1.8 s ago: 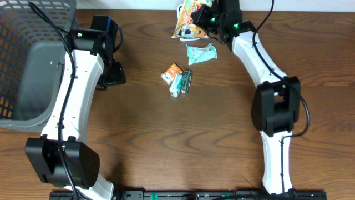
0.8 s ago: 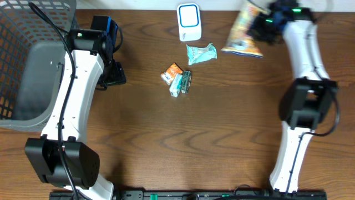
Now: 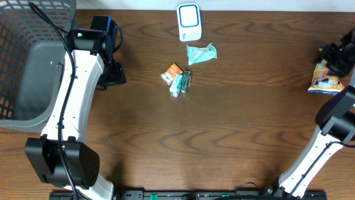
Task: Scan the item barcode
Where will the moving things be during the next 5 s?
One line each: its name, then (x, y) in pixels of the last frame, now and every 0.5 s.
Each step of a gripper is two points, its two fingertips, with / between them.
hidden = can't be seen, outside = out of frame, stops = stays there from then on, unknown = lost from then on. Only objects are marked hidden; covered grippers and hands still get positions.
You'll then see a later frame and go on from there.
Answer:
mint green pouch: (201, 54) (201, 54) (201, 54) (204, 57) (214, 65) (217, 67) (219, 64) (221, 61) (212, 41) (220, 57) (222, 70)
robot's right gripper: (312, 60)/(325, 70) (248, 42)/(256, 49) (201, 47)/(211, 52) (204, 54)/(211, 58) (232, 64)/(239, 66) (207, 61)/(222, 61) (208, 74)/(221, 71) (218, 74)/(224, 72) (208, 57)/(227, 51) (220, 63)/(235, 58) (223, 70)/(223, 70)

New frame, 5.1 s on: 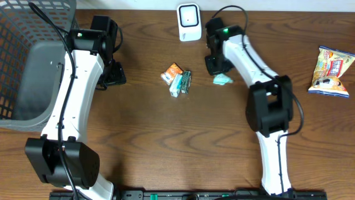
mint green pouch: (222, 72) (212, 78) (204, 83) (218, 93) (214, 95) (214, 95) (214, 93) (213, 85) (202, 41) (193, 14) (224, 31)
robot's right gripper: (217, 72)/(218, 72) (205, 84)/(205, 84) (205, 84)/(205, 84) (217, 91)/(224, 90) (209, 92)/(220, 90) (217, 83)/(233, 83) (209, 91)/(221, 91) (213, 89)/(214, 89) (199, 22)/(200, 22) (193, 11)/(194, 12) (228, 28)/(228, 28)

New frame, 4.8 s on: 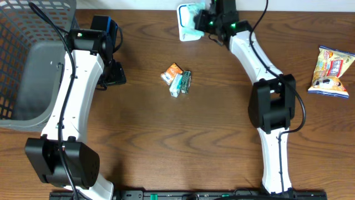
mint green pouch: (192, 21) (270, 47) (312, 62) (302, 60) stops
dark green box with round logo: (186, 82) (186, 82) (186, 82) (186, 82) (186, 82) (187, 82) (198, 87) (198, 87) (207, 86) (219, 85) (221, 86)
robot's right gripper: (199, 20)/(199, 20) (291, 45)/(299, 48) (289, 52)/(300, 59) (216, 59)/(229, 63) (179, 76)/(197, 73) (189, 78)/(207, 76) (214, 85)/(234, 83) (193, 76)/(212, 76) (202, 96)/(217, 93) (219, 86)/(234, 77) (204, 82)/(226, 70)

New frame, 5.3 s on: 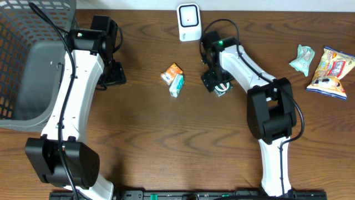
dark green box with round logo: (221, 86) (222, 87) (221, 78) (207, 48) hidden hidden hidden hidden hidden (321, 61) (321, 61)
robot's right gripper: (212, 89)/(230, 79) (211, 87)/(224, 81) (212, 74)/(222, 69) (195, 29)/(206, 25) outside (179, 11)/(185, 2) (183, 13)/(187, 4) (193, 11)/(198, 2) (282, 23)/(293, 17) (298, 49)/(325, 46) (215, 43)/(236, 42)

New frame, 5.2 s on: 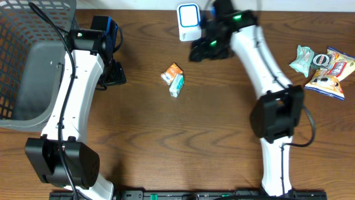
teal and white tissue pack: (176, 86) (176, 86) (177, 87) (178, 89) (178, 89) (180, 89) (185, 89) (198, 66) (202, 59) (202, 62) (203, 50)
robot's right gripper: (190, 60)/(206, 58) (175, 84)/(192, 81) (204, 98)/(224, 96) (185, 86)/(202, 87) (187, 83)/(202, 85) (178, 91)/(183, 91) (187, 90)/(187, 90) (200, 66)/(200, 66) (204, 61)/(204, 61) (202, 70)/(202, 70) (208, 42)/(208, 42)

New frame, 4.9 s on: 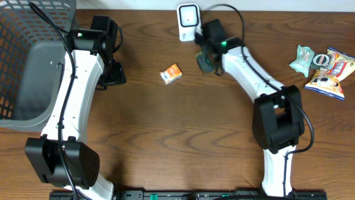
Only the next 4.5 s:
teal and white tissue pack: (204, 61) (197, 7) hidden (193, 12) hidden hidden hidden (317, 62) hidden (317, 62)
robot's right gripper: (207, 59)/(207, 59) (200, 5)/(200, 5) (190, 10)/(190, 10) (194, 11)/(194, 11) (194, 12)/(194, 12) (195, 13)/(195, 13) (245, 19)/(245, 19) (316, 46)/(325, 44) (272, 38)/(297, 39) (197, 41)/(211, 43)

